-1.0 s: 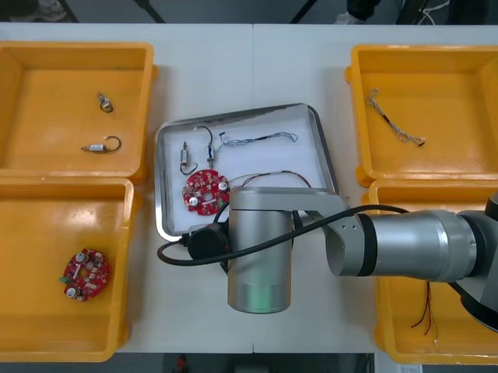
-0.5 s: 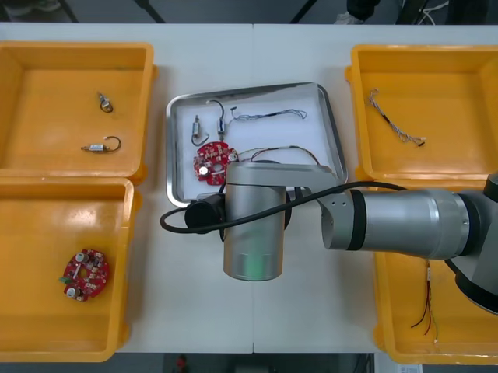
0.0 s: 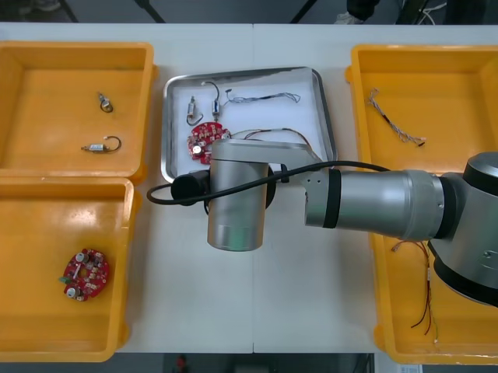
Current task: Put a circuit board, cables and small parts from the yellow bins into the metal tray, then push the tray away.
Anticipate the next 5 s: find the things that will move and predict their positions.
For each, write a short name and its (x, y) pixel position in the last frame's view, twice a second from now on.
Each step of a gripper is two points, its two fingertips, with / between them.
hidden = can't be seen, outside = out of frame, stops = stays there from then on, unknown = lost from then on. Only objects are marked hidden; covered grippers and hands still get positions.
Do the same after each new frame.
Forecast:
metal tray: (248, 123) (254, 106) (248, 93) (243, 81) (241, 73) stops
red circuit board: (209, 143) (218, 121) (212, 107) (208, 95) (206, 87) stops
grey twisted cable: (262, 97) (276, 84) (271, 72) (266, 61) (262, 52) (262, 51) hidden hidden hidden (262, 51) (262, 51)
red, black and yellow cable: (272, 139) (278, 127) (270, 114) (265, 101) (265, 91) (265, 89) (265, 89) hidden hidden (265, 89) (265, 89)
small metal part with curled wire: (192, 111) (206, 89) (202, 75) (198, 63) (195, 57) stops
small metal part with hooked wire: (214, 102) (229, 82) (224, 68) (220, 57) (217, 49) stops
black robot gripper: (244, 176)/(244, 172) (242, 155)/(242, 150) (242, 140)/(242, 135) (242, 127)/(242, 122) (243, 119)/(243, 114) (243, 120)/(243, 113) (240, 119)/(240, 111) (264, 130)/(265, 122) (327, 133)/(328, 126) (391, 145)/(390, 138) (449, 176)/(447, 169)

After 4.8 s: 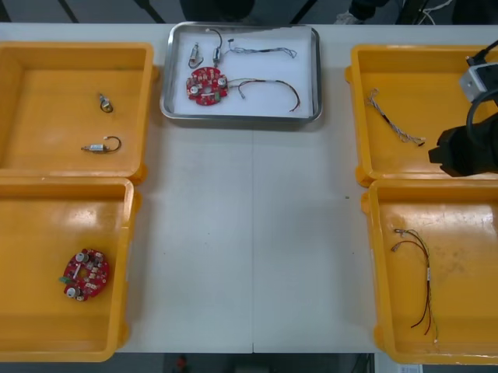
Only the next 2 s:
black robot gripper: (430, 160)/(429, 153) (476, 200)/(475, 193) (472, 228)/(472, 221) (477, 228)/(476, 221) (481, 227)/(480, 220)

